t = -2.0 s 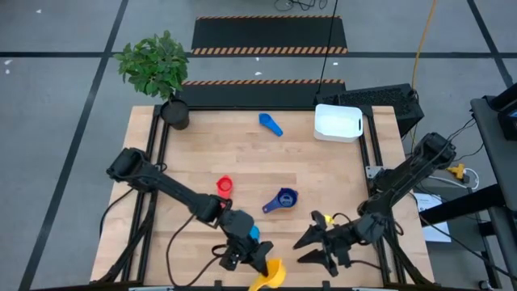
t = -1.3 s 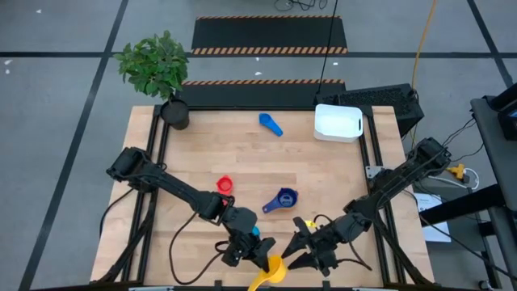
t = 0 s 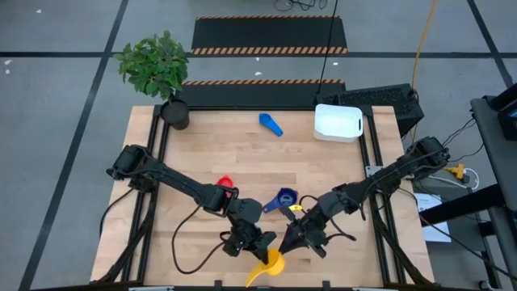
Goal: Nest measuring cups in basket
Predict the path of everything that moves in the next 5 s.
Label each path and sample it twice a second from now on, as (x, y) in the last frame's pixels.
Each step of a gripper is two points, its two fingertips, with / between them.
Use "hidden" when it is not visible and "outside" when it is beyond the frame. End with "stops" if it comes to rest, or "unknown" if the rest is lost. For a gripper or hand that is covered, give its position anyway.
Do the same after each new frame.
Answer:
yellow measuring cup: (269, 265) (277, 258) (289, 245) (289, 226) (289, 212) (288, 198) (295, 193) (296, 186) (296, 182) (297, 179) (299, 178)
robot's left gripper: (268, 263)/(267, 263) (288, 250)/(283, 252) (298, 227)/(291, 237) (293, 190)/(291, 203) (282, 162)/(283, 176) (269, 153)/(270, 167) (266, 154)/(267, 167) (267, 163)/(268, 177) (271, 171)/(272, 186) (270, 166)/(273, 182) (267, 162)/(271, 178)
robot's right gripper: (278, 252)/(278, 251) (283, 240)/(283, 240) (295, 232)/(295, 232) (297, 221)/(297, 221) (297, 213)/(297, 213) (298, 194)/(298, 194) (311, 189)/(311, 189) (312, 180)/(312, 180) (312, 179)/(312, 179) (314, 176)/(314, 176) (319, 174)/(319, 174)

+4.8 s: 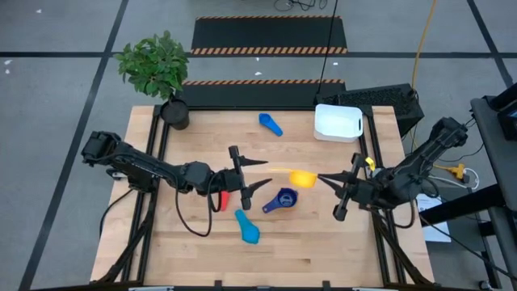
yellow measuring cup: (298, 177) (298, 180) (297, 185) (297, 185) (296, 185) (291, 197) (285, 207) (279, 216) (280, 213) (284, 203) (286, 199)
robot's left gripper: (268, 162)/(272, 178) (266, 165)/(270, 182) (266, 165)/(270, 182) (268, 172)/(269, 177) (271, 176)/(271, 177) (270, 185)/(270, 185) (249, 216)/(249, 216) (256, 231)/(256, 231) (264, 217)/(264, 217) (272, 206)/(272, 206) (275, 202)/(275, 202)
robot's right gripper: (318, 174)/(318, 174) (319, 175)/(319, 175) (317, 182)/(317, 182) (317, 182)/(317, 182) (315, 183)/(315, 183) (320, 169)/(325, 162) (330, 189)/(334, 178) (336, 212)/(338, 200) (353, 245)/(351, 232) stops

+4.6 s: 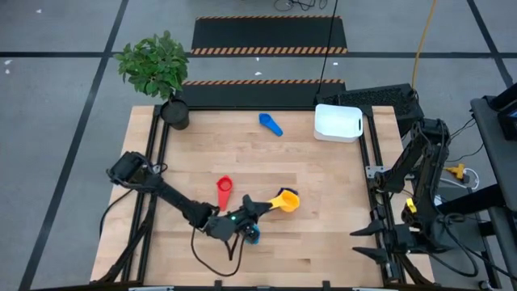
robot's left gripper: (272, 205)/(272, 205) (275, 201)/(275, 201) (276, 199)/(276, 199) (275, 198)/(274, 200) (264, 188)/(265, 202) (250, 192)/(253, 205) (261, 191)/(266, 206) (272, 189)/(276, 210) (274, 186)/(277, 207) (280, 186)/(280, 207) (280, 182)/(281, 204)
robot's right gripper: (354, 248)/(352, 235) (355, 245)/(353, 232) (356, 244)/(353, 231) (356, 244)/(353, 231) (356, 245)/(353, 231) (355, 242)/(353, 229) (349, 234)/(348, 221) stops

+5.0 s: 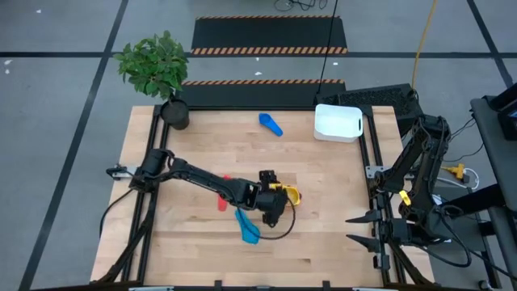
robot's left gripper: (280, 182)/(281, 204) (278, 184)/(280, 206) (281, 173)/(281, 194) (280, 181)/(279, 202) (266, 187)/(272, 206) (266, 194)/(271, 206) (268, 185)/(273, 195) (270, 177)/(273, 188) stops
robot's right gripper: (348, 234)/(347, 221) (348, 235)/(347, 222) (350, 237)/(349, 224) (351, 238)/(349, 225) (330, 201)/(335, 190) (291, 179)/(291, 179) (293, 164)/(293, 164) (287, 170)/(287, 170) (283, 175)/(283, 175) (282, 180)/(282, 180) (280, 185)/(280, 185)

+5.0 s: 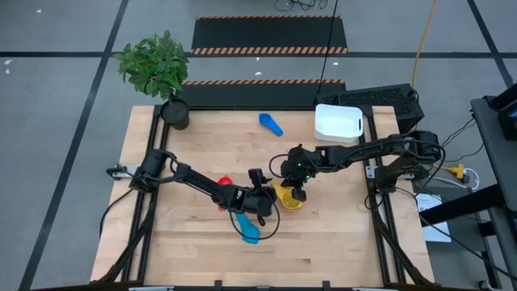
robot's left gripper: (272, 178)/(274, 189) (263, 183)/(264, 195) (275, 174)/(273, 191) (277, 178)/(272, 197) (282, 179)/(276, 198) (281, 176)/(276, 194) (280, 178)/(276, 194) (278, 183)/(276, 191) (271, 190)/(270, 197) (269, 203)/(268, 217) (245, 203)/(247, 219)
robot's right gripper: (280, 185)/(280, 185) (284, 179)/(284, 179) (306, 180)/(306, 180) (310, 179)/(310, 179) (310, 179)/(310, 179) (310, 179)/(310, 179) (310, 179)/(310, 179) (310, 179)/(310, 179) (307, 178)/(307, 178) (306, 178)/(306, 178) (302, 178)/(302, 178)

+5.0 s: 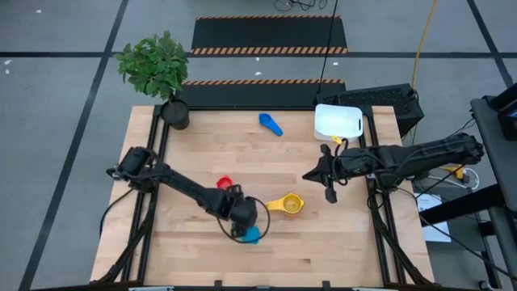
turquoise measuring cup: (248, 229) (248, 229) (252, 235) (253, 237) (253, 237) (254, 240) (257, 249) (262, 245) (267, 241) (271, 244) (274, 248)
robot's left gripper: (245, 203)/(247, 219) (236, 204)/(240, 220) (235, 220)/(238, 236) (236, 220)/(242, 234) (241, 221)/(245, 230) (241, 223)/(245, 232) (247, 231)/(247, 231) (250, 222)/(250, 222) (248, 221)/(248, 222) (248, 237)/(248, 237) (244, 250)/(244, 251)
robot's right gripper: (302, 178)/(302, 178) (298, 199)/(298, 199) (302, 234)/(302, 234) (305, 239)/(305, 239) (305, 239)/(305, 239) (305, 239)/(305, 239) (305, 239)/(305, 239) (304, 237)/(304, 237) (296, 233)/(296, 233) (296, 242)/(295, 239) (315, 250)/(314, 238)

